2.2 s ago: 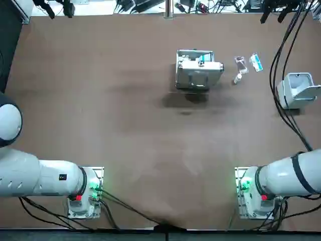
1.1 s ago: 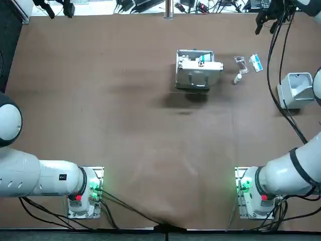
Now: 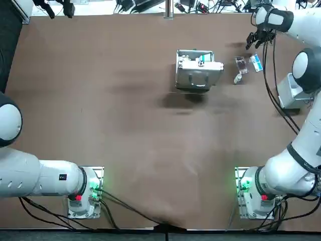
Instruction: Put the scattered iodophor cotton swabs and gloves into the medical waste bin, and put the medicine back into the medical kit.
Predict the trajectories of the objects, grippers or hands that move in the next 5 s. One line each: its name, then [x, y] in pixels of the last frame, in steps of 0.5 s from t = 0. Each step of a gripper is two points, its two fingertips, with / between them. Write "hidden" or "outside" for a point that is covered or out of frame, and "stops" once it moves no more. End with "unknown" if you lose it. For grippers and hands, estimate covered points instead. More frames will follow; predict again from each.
blue and white swab packet: [256, 62] [256, 62] [257, 63] [257, 63] [257, 64] [277, 60] [297, 55] [301, 67] [299, 83] [296, 91] [295, 92]
right gripper: [247, 49]/[256, 48] [249, 52]/[258, 51] [250, 53]/[256, 53] [251, 55]/[255, 54] [252, 57]/[254, 56] [271, 51]/[273, 51] [290, 46]/[292, 47] [293, 58]/[296, 58] [290, 71]/[295, 71] [285, 61]/[296, 62] [262, 45]/[274, 44]

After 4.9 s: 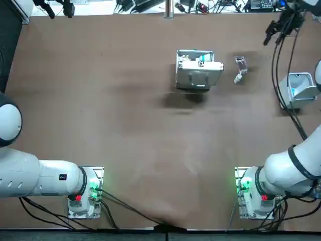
clear plastic packet: [241, 64] [241, 64] [241, 64] [241, 64] [241, 64] [241, 66] [240, 68] [246, 63] [262, 55] [280, 58] [292, 72]
right gripper: [265, 45]/[277, 44] [248, 49]/[257, 45] [236, 56]/[244, 49] [233, 58]/[240, 52] [234, 61]/[239, 56] [235, 61]/[239, 57] [236, 60]/[238, 58] [246, 52]/[247, 51] [265, 43]/[266, 42] [283, 46]/[285, 45] [295, 60]/[297, 59]

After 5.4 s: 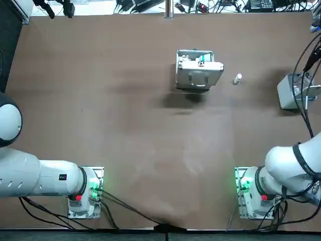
clear plastic packet: [302, 83] [299, 87] [296, 91] stops
right gripper: [304, 71]/[306, 70] [294, 61]/[299, 57] [284, 51]/[292, 44] [272, 44]/[283, 39] [259, 43]/[272, 41] [248, 50]/[261, 49] [241, 60]/[254, 59] [233, 70]/[246, 70] [233, 74]/[245, 73] [233, 77]/[244, 76] [234, 78]/[243, 76]

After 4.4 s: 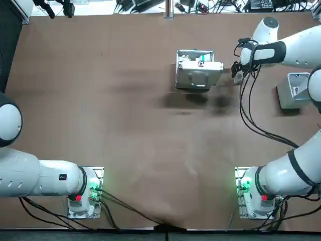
small white medicine bottle: [238, 78] [238, 78] [238, 78] [238, 77] [240, 70] [235, 56] [227, 47] [215, 46] [203, 44] [196, 45] [193, 49]
right gripper: [233, 77]/[244, 76] [234, 78]/[243, 76] [235, 78]/[242, 77] [235, 77]/[242, 76] [237, 70]/[243, 68] [233, 56]/[239, 54] [224, 47]/[231, 45] [212, 45]/[219, 44] [200, 43]/[207, 42] [193, 44]/[200, 43] [190, 47]/[197, 47]

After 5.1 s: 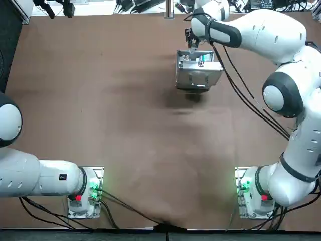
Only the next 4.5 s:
small white medicine bottle: [193, 49] [193, 51] [194, 53] [194, 55] stops
right gripper: [190, 48]/[196, 47] [190, 49]/[197, 49] [191, 51]/[198, 50] [191, 52]/[199, 51] [192, 49]/[201, 48] [192, 45]/[204, 44] [199, 36]/[213, 35] [220, 23]/[235, 22] [241, 19]/[258, 18] [251, 18]/[268, 17]

